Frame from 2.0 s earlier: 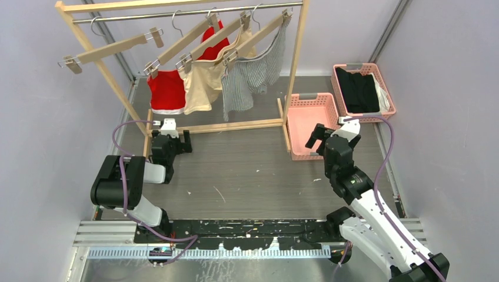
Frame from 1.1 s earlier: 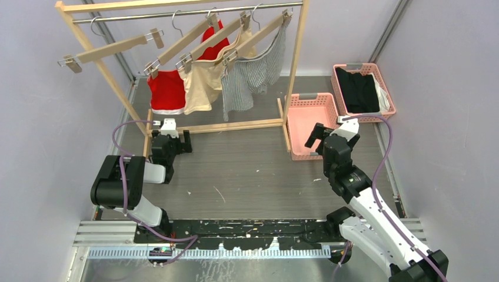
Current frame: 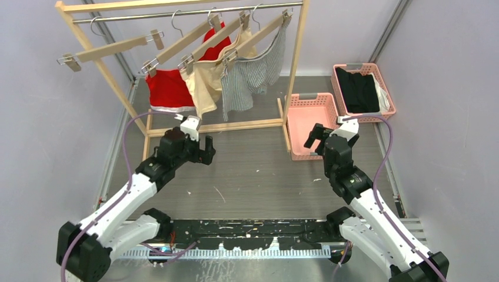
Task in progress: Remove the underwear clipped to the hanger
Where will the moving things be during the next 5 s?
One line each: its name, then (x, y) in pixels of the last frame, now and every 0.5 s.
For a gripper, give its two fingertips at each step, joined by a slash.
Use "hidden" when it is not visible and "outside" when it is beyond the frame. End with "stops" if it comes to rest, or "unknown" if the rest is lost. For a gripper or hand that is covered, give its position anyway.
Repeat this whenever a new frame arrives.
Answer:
robot's left gripper: (193, 144)/(215, 150) (200, 146)/(221, 157) (186, 102)/(212, 116) (150, 63)/(186, 76) (139, 62)/(172, 70) (136, 51)/(171, 57) (146, 44)/(178, 48) (157, 41)/(176, 44) (165, 47)/(178, 50) (173, 50)/(175, 50) (168, 46)/(171, 47)
robot's right gripper: (312, 132)/(335, 139) (311, 132)/(334, 138) (308, 133)/(332, 138) (305, 134)/(328, 138) (299, 135)/(323, 138) (295, 139)/(317, 142) stops

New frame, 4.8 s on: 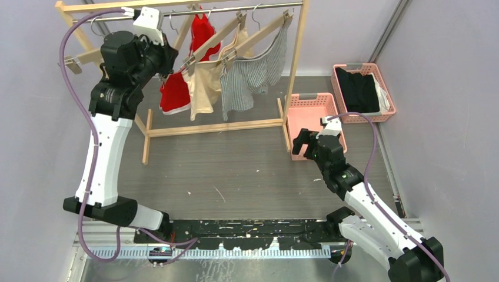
red underwear: (186, 69) (182, 75) (180, 104) (194, 160) (228, 170) (235, 172) (240, 172) (232, 176) (215, 191) (219, 187) (228, 188)
wooden clip hanger: (179, 39) (170, 48) (170, 81) (191, 142) (213, 154) (221, 153) (226, 152) (227, 150) (226, 148) (227, 133) (246, 135)
robot's left gripper: (173, 50)/(175, 51) (165, 48)/(168, 48) (160, 84)/(163, 84) (185, 154)/(186, 155) (203, 164)/(204, 165) (211, 160)/(211, 161) (212, 158)/(213, 159) (213, 157)/(213, 159) (213, 155)/(214, 157) (215, 143)/(215, 144) (233, 144)/(234, 146)
robot's right gripper: (295, 140)/(316, 142) (294, 140)/(315, 142) (292, 140)/(313, 142) (280, 133)/(301, 132) (259, 129)/(274, 118) (250, 132)/(259, 118) (250, 132)/(255, 118) (249, 129)/(252, 123) (250, 130)/(254, 119) (256, 132)/(262, 118) (253, 130)/(254, 121)

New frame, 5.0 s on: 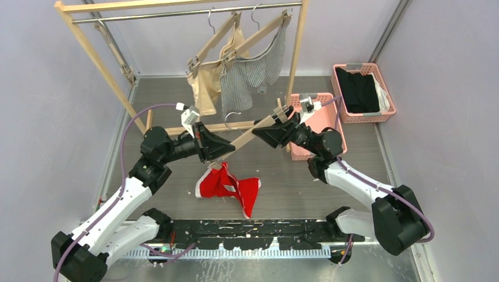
red underwear: (228, 188) (233, 187) (238, 187) (242, 186) (245, 185) stops
wooden clip hanger: (248, 136) (249, 132) (252, 130) (254, 128) (254, 127) (254, 126) (254, 126) (254, 127) (254, 128) (249, 123) (235, 124)
robot's left gripper: (234, 144)/(234, 145) (235, 141)/(236, 143) (235, 138)/(236, 139) (243, 141)/(243, 142) (229, 134)/(238, 146) (224, 141)/(236, 153) (233, 152)/(235, 154) (229, 144)/(237, 155) (237, 143)/(241, 149) (240, 148)/(241, 149) (223, 146)/(224, 147)
robot's right gripper: (253, 130)/(254, 122) (252, 125)/(254, 117) (251, 129)/(253, 116) (250, 116)/(250, 115) (249, 116)/(250, 114) (250, 116)/(250, 114) (250, 116)/(250, 114) (250, 116)/(250, 114) (249, 118)/(249, 116) (248, 120)/(249, 115) (241, 137)/(250, 122)

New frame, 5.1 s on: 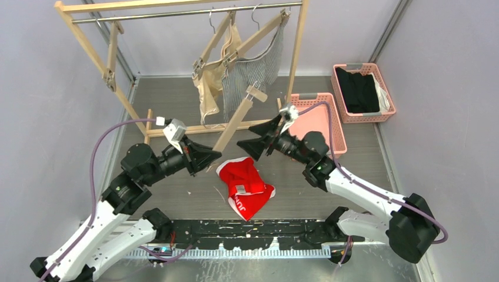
red underwear: (247, 187) (247, 187) (250, 177) (255, 163) (293, 123) (324, 112) (326, 119) (316, 129) (313, 135) stops
wooden clip hanger: (233, 125) (191, 145) (171, 151) (157, 154) (148, 131) (155, 101) (154, 85) (145, 58) (143, 49) (141, 49) (136, 51)
robot's left gripper: (219, 150)/(220, 151) (178, 171)/(180, 172) (167, 173)/(169, 173) (154, 182)/(156, 182) (145, 158)/(147, 159) (153, 121)/(156, 122) (148, 107)/(151, 107) (141, 83)/(144, 83) (141, 73)/(143, 73) stops
robot's right gripper: (238, 142)/(248, 128) (245, 177)/(264, 165) (247, 183)/(249, 182) (257, 168)/(258, 168) (297, 126)/(298, 126) (328, 111)/(329, 111) (328, 116)/(329, 116) (318, 123)/(319, 123) (314, 132)/(315, 132) (309, 134)/(320, 135) (306, 126)/(328, 130)

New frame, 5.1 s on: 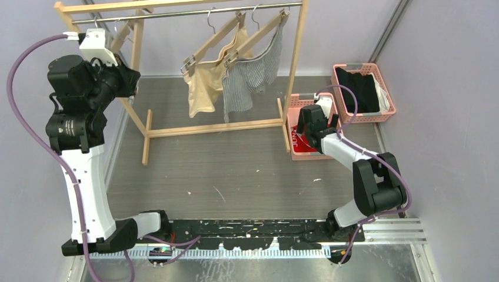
beige underwear: (214, 75) (214, 75) (215, 75) (216, 75) (218, 75) (219, 75) (221, 75) (222, 73) (223, 69) (224, 66) (220, 62)
robot's left gripper: (134, 73)/(136, 73) (136, 65)/(138, 65) (127, 63)/(138, 62) (108, 60)/(125, 59) (116, 50)/(129, 51) (183, 36)/(193, 39) (201, 38)/(213, 42) (206, 39)/(221, 44) (207, 43)/(221, 48) (209, 48)/(216, 50) (209, 48)/(212, 49)
robot's right gripper: (306, 126)/(328, 131) (309, 123)/(332, 128) (310, 123)/(333, 129) (309, 122)/(331, 128) (305, 124)/(328, 128) (298, 120)/(322, 123) (294, 122)/(319, 124) (291, 124)/(316, 124) stops

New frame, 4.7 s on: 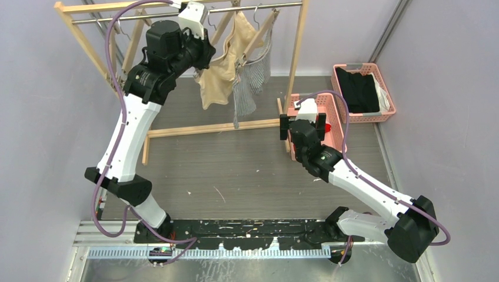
beige underwear: (225, 65) (218, 60) (209, 80) (202, 140) (214, 172) (232, 173) (232, 169) (233, 168) (237, 170) (238, 174) (222, 186)
wooden clip hanger: (216, 35) (208, 33) (201, 56) (199, 119) (207, 154) (218, 158) (217, 157) (217, 157) (222, 157) (226, 157) (227, 155)
robot's left gripper: (211, 48)/(214, 49) (203, 47)/(207, 48) (195, 69)/(198, 70) (188, 129)/(190, 130) (200, 168)/(201, 170) (209, 171)/(210, 174) (207, 169)/(208, 171) (207, 169)/(208, 172) (212, 169)/(213, 172) stops
robot's right gripper: (288, 124)/(313, 123) (287, 126)/(312, 124) (287, 127)/(312, 126) (281, 127)/(306, 125) (255, 136)/(275, 126) (255, 134)/(268, 116) (262, 136)/(277, 116) (258, 146)/(266, 122) (252, 146)/(254, 122) (252, 142)/(253, 122) (251, 135)/(252, 129)

